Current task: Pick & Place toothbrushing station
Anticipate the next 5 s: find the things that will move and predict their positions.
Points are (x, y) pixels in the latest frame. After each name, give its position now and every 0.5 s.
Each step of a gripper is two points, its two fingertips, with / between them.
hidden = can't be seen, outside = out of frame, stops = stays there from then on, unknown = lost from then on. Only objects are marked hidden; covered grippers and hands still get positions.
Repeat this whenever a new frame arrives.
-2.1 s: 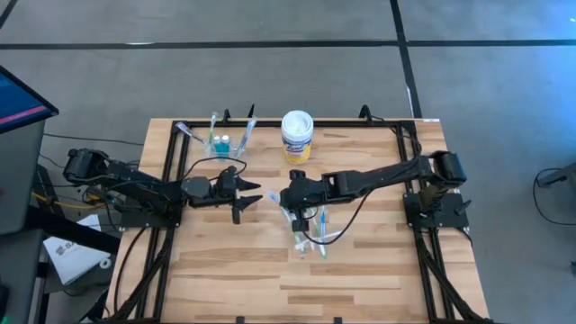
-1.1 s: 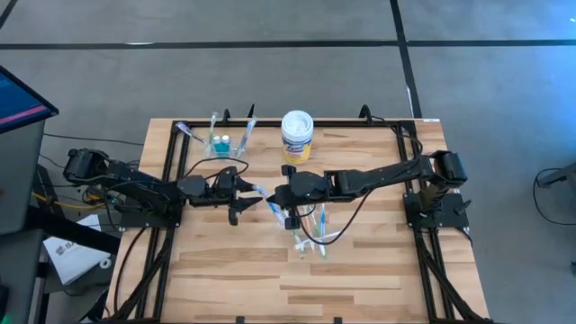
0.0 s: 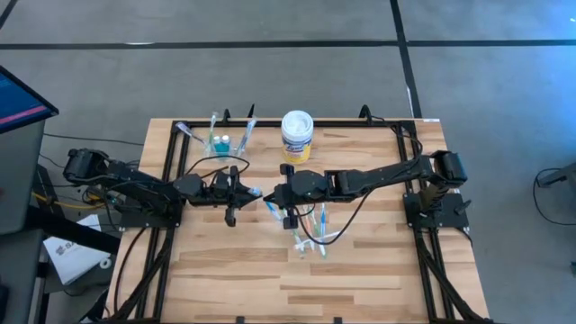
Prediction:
blue wrapped toothbrush: (269, 205) (266, 202) (249, 189) (233, 169) (221, 150) (210, 138) (205, 136) (202, 138) (200, 139) stops
robot's left gripper: (262, 194)/(262, 194) (258, 189)/(258, 189) (241, 176)/(241, 176) (227, 159)/(227, 159) (214, 139)/(215, 139) (205, 129)/(205, 129) (191, 123)/(192, 123) (192, 127)/(193, 128) (196, 134)/(197, 135) (196, 140)/(197, 141) (192, 139)/(196, 140)

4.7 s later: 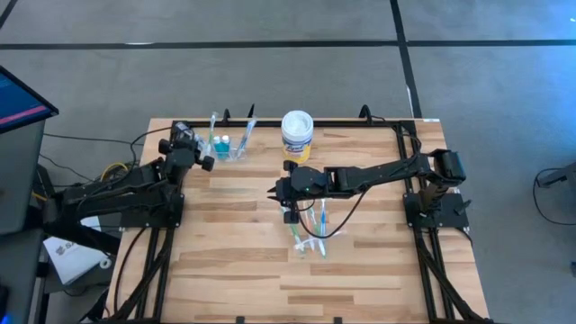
robot's left gripper: (196, 140)/(197, 141) (191, 138)/(198, 141) (183, 134)/(194, 137) (188, 131)/(198, 133) (215, 146)/(223, 152) (230, 170)/(235, 177) (235, 179)/(238, 186) (237, 183)/(240, 190) stops
robot's right gripper: (268, 197)/(268, 192) (268, 197)/(268, 192) (268, 196)/(268, 192) (268, 197)/(268, 192) (268, 197)/(268, 192) (283, 204)/(283, 200) (289, 210)/(289, 206) (288, 216)/(289, 212) (288, 214)/(288, 211) (287, 214)/(288, 211) (288, 221)/(289, 218)

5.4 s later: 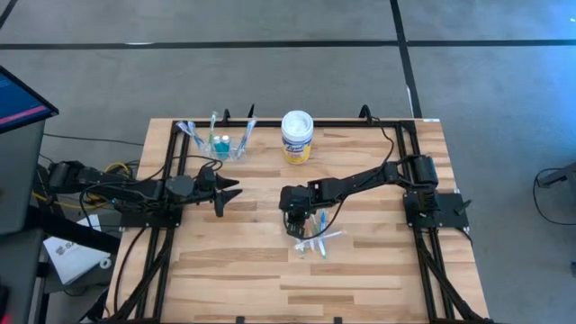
green wrapped toothbrush: (294, 231) (292, 231) (296, 224) (291, 223) (285, 222) (279, 210) (273, 198) (261, 186) (253, 180) stops
pink and white wrapped toothbrush: (320, 238) (321, 232) (329, 227) (331, 226) (333, 226) (334, 224) stops
robot's left gripper: (239, 183)/(242, 190) (239, 182)/(242, 189) (239, 182)/(242, 189) (239, 182)/(242, 189) (239, 182)/(242, 189) (239, 182)/(242, 189) (239, 181)/(242, 189) (239, 181)/(242, 189) (240, 174)/(241, 182) (242, 172)/(243, 181) (245, 171)/(246, 180)
robot's right gripper: (287, 221)/(289, 215) (284, 223)/(286, 217) (284, 219)/(284, 218) (281, 218)/(281, 218) (271, 220)/(271, 220) (267, 210)/(267, 210) (261, 195)/(261, 195) (253, 180)/(253, 180) (244, 175)/(244, 175) stops

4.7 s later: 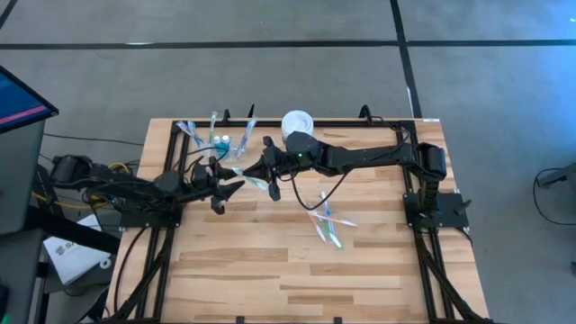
green wrapped toothbrush: (251, 179) (251, 179) (244, 175) (241, 174) (241, 174) (242, 172) (239, 177) (256, 206) stops
robot's left gripper: (243, 172)/(245, 181) (245, 170)/(246, 178) (247, 174)/(247, 174) (247, 175)/(247, 175) (248, 177)/(248, 177) (247, 177)/(247, 177) (246, 175)/(246, 175) (244, 174)/(244, 174) (249, 186)/(250, 188) (259, 192)/(261, 199) (265, 202)/(265, 209)
robot's right gripper: (243, 173)/(243, 173) (243, 173)/(243, 173) (243, 173)/(243, 173) (243, 174)/(243, 174) (243, 174)/(243, 174) (244, 176)/(244, 171) (250, 174)/(250, 165) (265, 184)/(265, 177) (272, 195)/(271, 188) (271, 201)/(270, 195) (273, 209)/(271, 202)

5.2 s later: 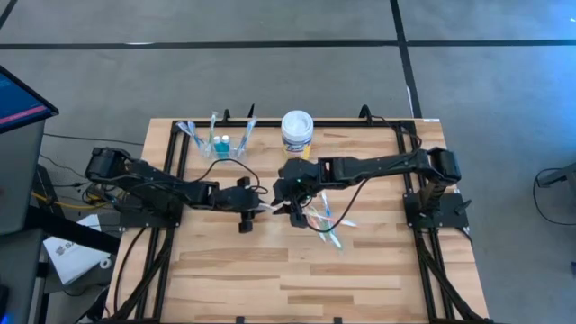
green wrapped toothbrush: (257, 204) (257, 204) (257, 204) (257, 204) (257, 203) (258, 189) (255, 170) (245, 149) (234, 136) (233, 131) (236, 129)
robot's left gripper: (264, 203)/(264, 210) (260, 199)/(262, 207) (259, 200)/(260, 208) (259, 202)/(260, 207) (259, 204)/(259, 205) (261, 190)/(261, 190) (256, 168)/(256, 168) (245, 149)/(246, 150) (235, 137)/(235, 138) (234, 132)/(235, 132) (236, 129)/(236, 129)
robot's right gripper: (273, 214)/(272, 206) (274, 225)/(272, 218) stops

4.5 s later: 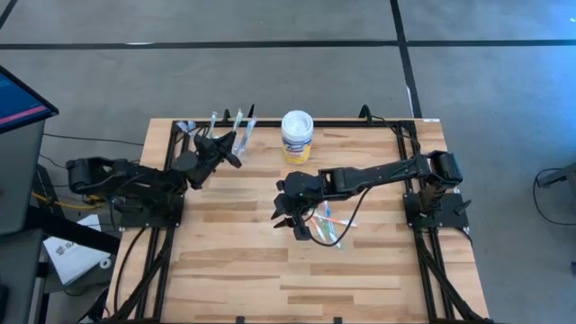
green wrapped toothbrush: (233, 131) (236, 129) (239, 126) (241, 124) (242, 125) (244, 129) (242, 132) (243, 133) (243, 133) (244, 138) (240, 132)
robot's left gripper: (234, 132)/(235, 132) (236, 129)/(236, 129) (240, 125)/(240, 125) (242, 124)/(243, 124) (242, 125)/(243, 126) (244, 129)/(245, 130) (240, 132)/(241, 133) (242, 134)/(244, 135) (243, 135)/(245, 136) (242, 138)/(244, 139) (235, 140)/(239, 142)

